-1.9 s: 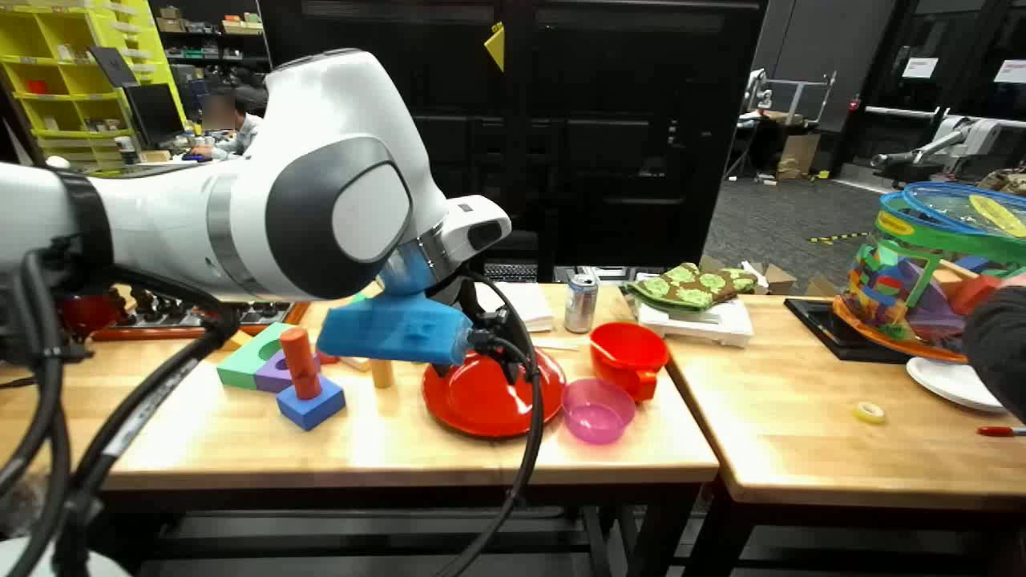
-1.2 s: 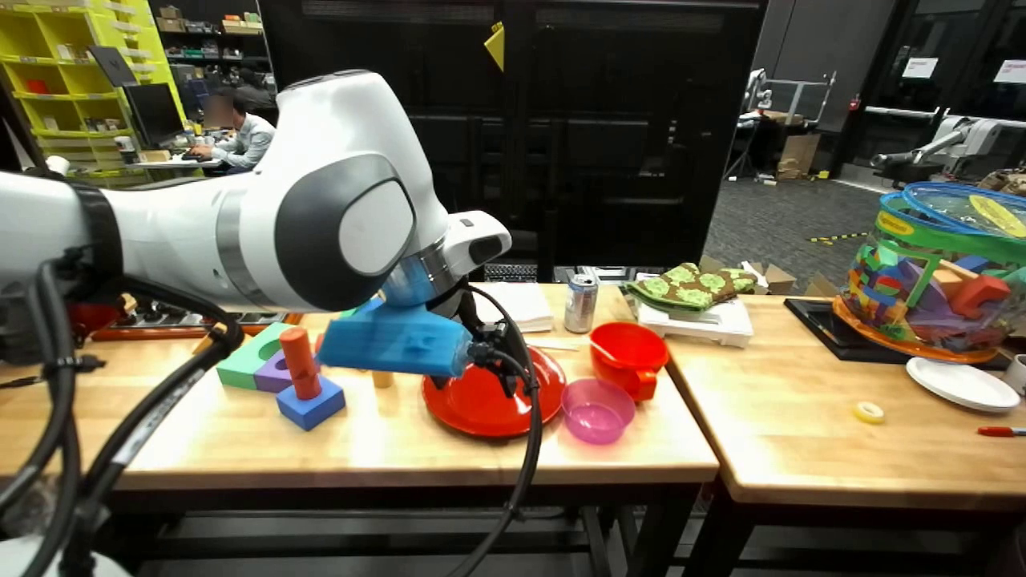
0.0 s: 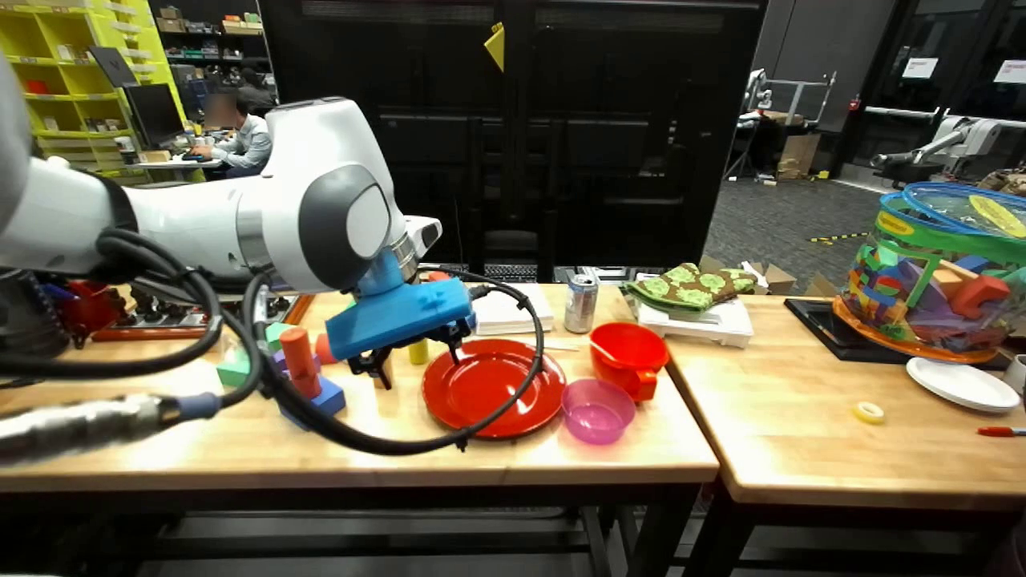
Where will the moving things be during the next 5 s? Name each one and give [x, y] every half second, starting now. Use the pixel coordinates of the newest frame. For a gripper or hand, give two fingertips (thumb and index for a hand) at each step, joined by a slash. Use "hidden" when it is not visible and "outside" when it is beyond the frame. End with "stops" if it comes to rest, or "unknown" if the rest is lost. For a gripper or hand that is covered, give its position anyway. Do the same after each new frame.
gripper: [454, 362]/[393, 385] [418, 352]/[364, 381] [400, 346]/[350, 376] [403, 345]/[352, 374] [398, 343]/[351, 376] [390, 340]/[357, 378] [371, 331]/[353, 370] [362, 322]/[354, 358] [368, 332]/[365, 365] [375, 341]/[374, 372] [379, 346]/[377, 376]

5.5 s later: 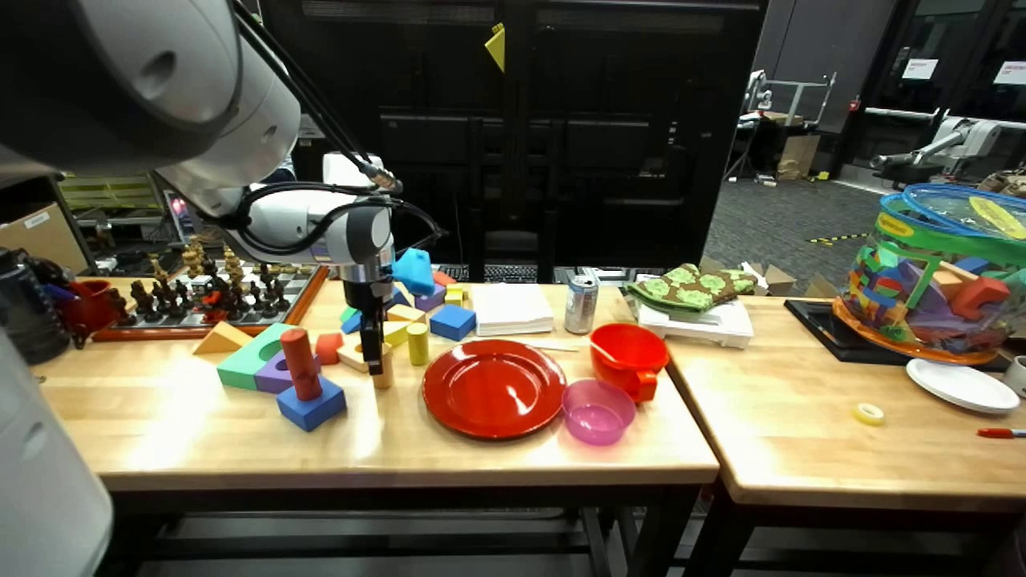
light orange cylinder block: [382, 365] [381, 364] [376, 360] [365, 347] [350, 327] [348, 314] [349, 314] [356, 318] [359, 325] stops
human hand: outside outside [892, 329]/[889, 314] [987, 295]/[992, 281] [926, 339]/[924, 325] [783, 339]/[775, 326] [776, 341]/[762, 324] [917, 317]/[909, 292] outside outside outside
gripper: [378, 347]/[377, 373] [377, 352]/[376, 364] [371, 350]/[371, 362] [359, 334]/[359, 346] [337, 316]/[339, 328] [339, 300]/[340, 311] [343, 301]/[343, 312] [350, 306]/[348, 318] [353, 307]/[350, 319] [352, 318]/[348, 330] [350, 318]/[345, 331]

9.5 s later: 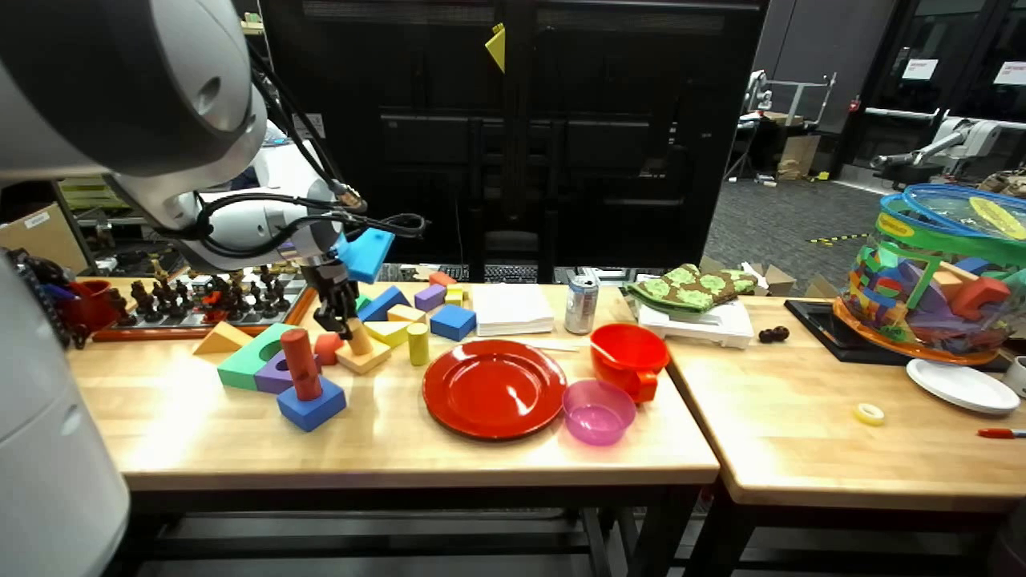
gripper: [354, 324]/[348, 338] [356, 324]/[349, 337] [357, 323]/[350, 335] [358, 322]/[351, 333] [362, 320]/[354, 332] [364, 316]/[350, 335] [360, 305]/[342, 329] [355, 298]/[333, 324] [362, 299]/[333, 330] [389, 312]/[354, 345] [419, 309]/[380, 339]

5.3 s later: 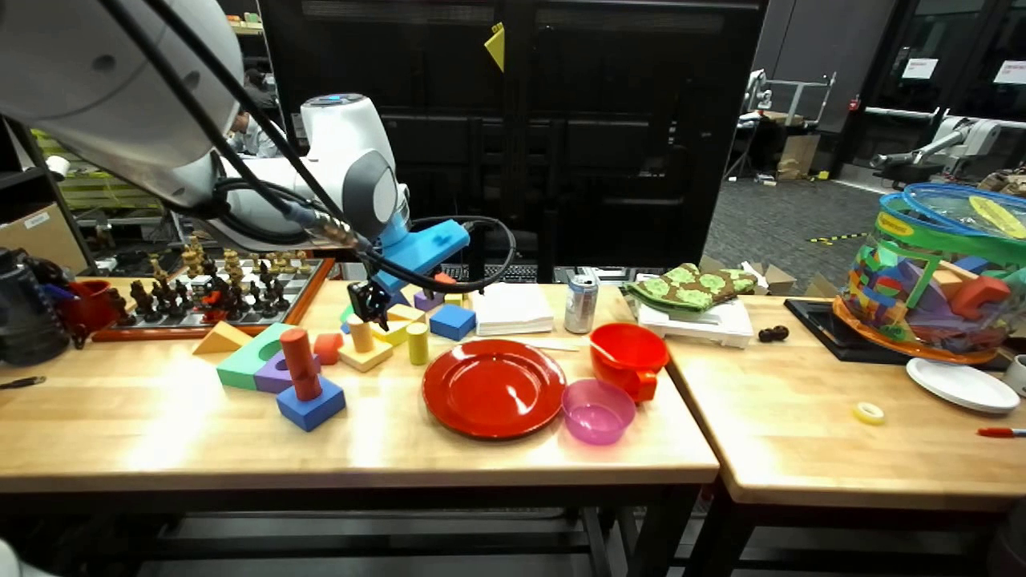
gripper: [428, 299]/[388, 328] [429, 284]/[390, 312] [427, 283]/[388, 312] [421, 278]/[384, 302] [427, 288]/[389, 307] [427, 290]/[391, 310] [429, 298]/[396, 321] [433, 303]/[402, 328] [422, 310]/[391, 334] [420, 319]/[389, 343] [424, 328]/[393, 352]

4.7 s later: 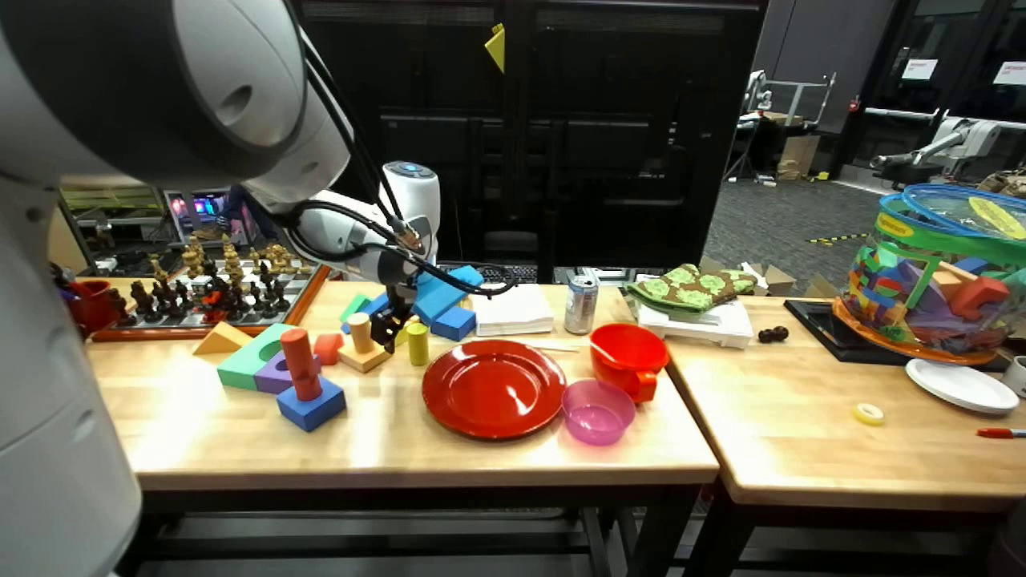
yellow cylinder block: [418, 343] [416, 344] [410, 347] [407, 339] [390, 325] [361, 306] [336, 293] [307, 299] [281, 316] [276, 331] [283, 346]
gripper: [422, 326]/[390, 350] [422, 331]/[395, 352] [415, 338]/[401, 349] [413, 335]/[399, 346] [399, 315]/[386, 327] [363, 292]/[351, 307] [337, 279]/[327, 296] [307, 286]/[298, 304] [274, 302]/[264, 319] [273, 319]/[262, 335] [286, 333]/[275, 347]

